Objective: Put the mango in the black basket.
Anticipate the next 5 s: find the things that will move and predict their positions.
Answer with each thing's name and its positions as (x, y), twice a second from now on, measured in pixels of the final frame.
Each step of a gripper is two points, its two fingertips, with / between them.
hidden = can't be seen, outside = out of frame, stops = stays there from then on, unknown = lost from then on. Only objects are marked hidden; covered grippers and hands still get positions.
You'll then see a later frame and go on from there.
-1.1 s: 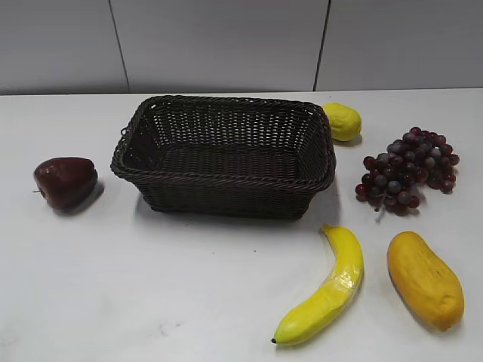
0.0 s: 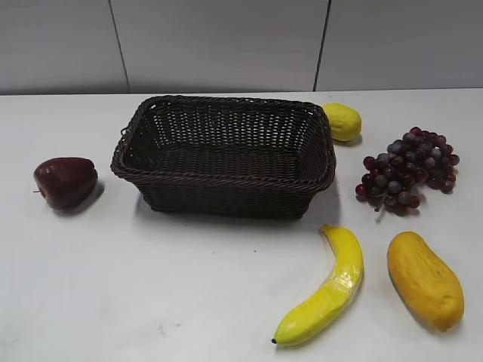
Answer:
orange-yellow mango: (425, 281) (425, 281) (425, 281) (425, 284) (430, 261) (378, 211) (286, 156) (226, 132) (222, 161) stops
robot's right gripper: outside outside (445, 284)/outside (411, 284)/(457, 280) (407, 293)/(453, 291) (380, 137)/(420, 127) (256, 98)/(277, 75) (229, 162)/(221, 131) (226, 188)/(218, 156) (241, 109)/(246, 73) outside

